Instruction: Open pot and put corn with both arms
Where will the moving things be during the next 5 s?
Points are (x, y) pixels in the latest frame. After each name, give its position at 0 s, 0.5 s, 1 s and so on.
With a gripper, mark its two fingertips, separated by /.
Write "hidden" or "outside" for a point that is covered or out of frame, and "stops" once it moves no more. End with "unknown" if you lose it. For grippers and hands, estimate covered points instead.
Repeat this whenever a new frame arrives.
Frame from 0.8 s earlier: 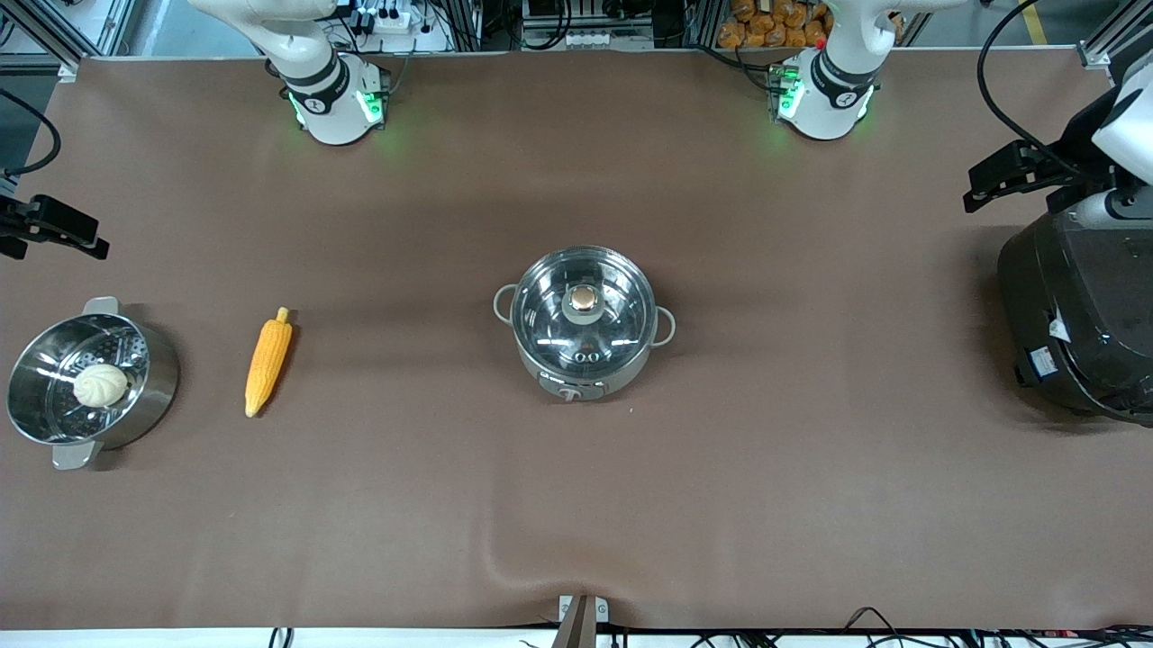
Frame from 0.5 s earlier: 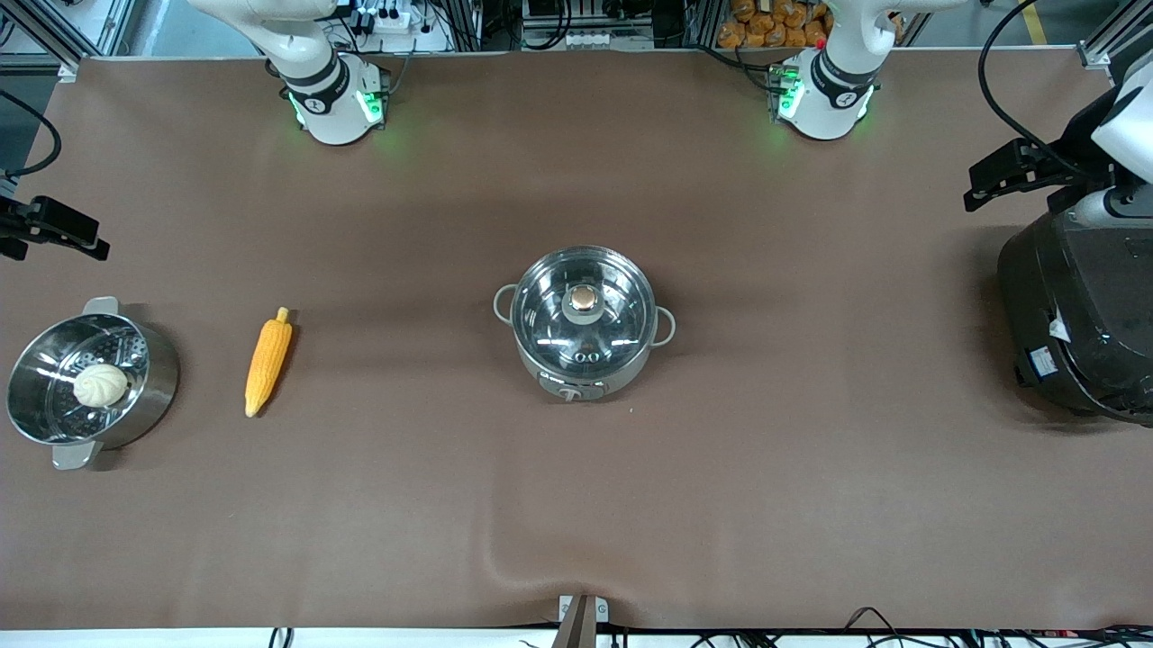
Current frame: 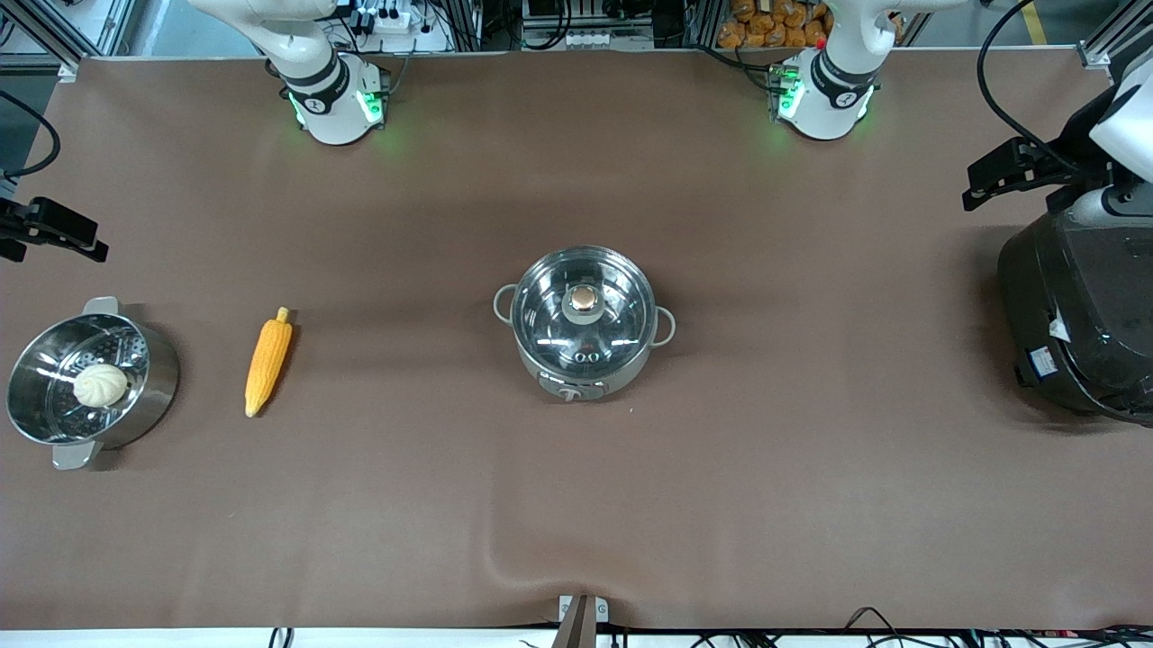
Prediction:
yellow corn cob: (268, 362) (268, 362) (268, 362) (268, 362) (268, 362) (268, 362) (268, 362) (268, 362) (261, 357) (266, 349) (434, 317)
glass pot lid with knob: (584, 310) (584, 310) (584, 310) (584, 310) (584, 310) (584, 310) (584, 310) (584, 310) (584, 310) (644, 336) (753, 358)
robot's left gripper: (968, 205)/(1045, 207) (948, 210)/(1024, 214) (904, 228)/(978, 230) (824, 265)/(893, 261) (691, 296)/(753, 286) (581, 296)/(637, 288) (558, 300)/(611, 296) (561, 306)/(602, 300) (566, 307)/(594, 302) (617, 317)/(647, 308) (773, 380)/(801, 365)
robot's right gripper: (27, 256)/(103, 255) (35, 264)/(110, 264) (42, 274)/(116, 273) (38, 274)/(112, 273) (124, 327)/(185, 326) (195, 340)/(243, 343) (229, 347)/(273, 349) (245, 365)/(285, 368) (258, 367)/(276, 368) (256, 361)/(274, 360) (398, 334)/(418, 334)

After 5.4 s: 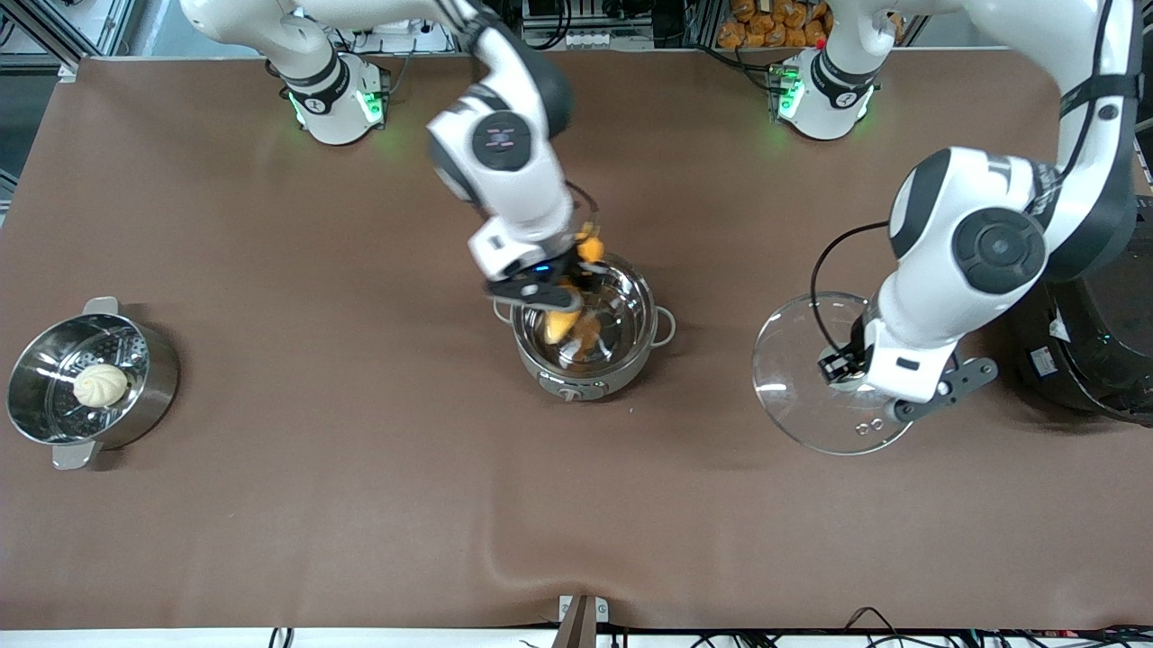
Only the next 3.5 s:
yellow corn cob: (573, 292) (582, 306) (591, 321) stops
glass pot lid with knob: (836, 373) (823, 370) (811, 367) stops
robot's left gripper: (831, 377)/(860, 362) (855, 350)/(882, 337) (817, 366)/(841, 355) (797, 370)/(829, 357) (811, 370)/(860, 352) (886, 332)/(946, 316) (942, 258)/(1016, 252) (988, 217)/(1066, 219)
robot's right gripper: (562, 292)/(580, 295) (590, 321)/(617, 327) (536, 307)/(587, 319) (346, 343)/(404, 356) (151, 325)/(219, 328) (30, 258)/(109, 254) (31, 244)/(109, 240) (0, 245)/(80, 243)

